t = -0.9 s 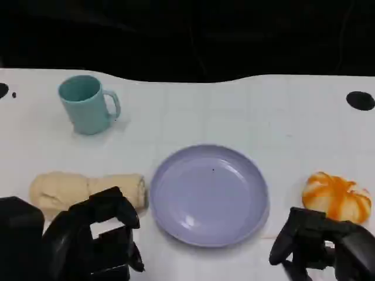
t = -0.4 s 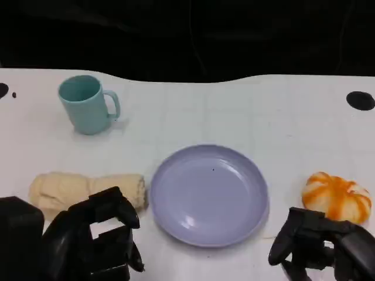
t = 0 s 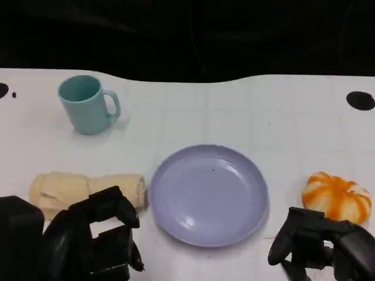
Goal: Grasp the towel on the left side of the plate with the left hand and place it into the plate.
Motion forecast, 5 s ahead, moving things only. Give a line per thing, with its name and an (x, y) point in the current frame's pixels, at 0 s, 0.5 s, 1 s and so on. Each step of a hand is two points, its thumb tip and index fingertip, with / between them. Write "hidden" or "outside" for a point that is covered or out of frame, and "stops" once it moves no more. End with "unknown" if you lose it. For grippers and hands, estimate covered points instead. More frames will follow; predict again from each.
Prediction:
rolled beige towel: (87, 194) (87, 194) (87, 194) (87, 194) (87, 194) (87, 195) (86, 197) (74, 169) (110, 159) (140, 169) (166, 182)
left black robot hand: (142, 270)/(138, 227) (144, 215)/(151, 187) (141, 221)/(122, 149) (124, 219)/(118, 157) (107, 216)/(114, 165) (93, 213)/(110, 173) (83, 210)/(106, 180) (75, 185)/(91, 148) (116, 179)/(130, 137) (144, 185)/(161, 139) (166, 193)/(187, 143)

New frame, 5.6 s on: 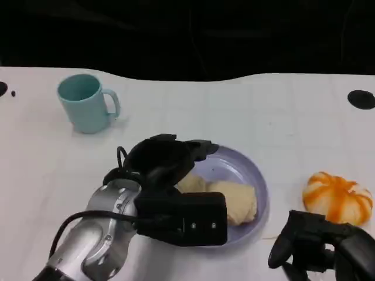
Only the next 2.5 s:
left black robot hand: (192, 203)/(219, 146) (184, 200)/(199, 140) (169, 198)/(178, 145) (134, 212)/(152, 192) (139, 273)/(133, 228) (139, 271)/(133, 226)

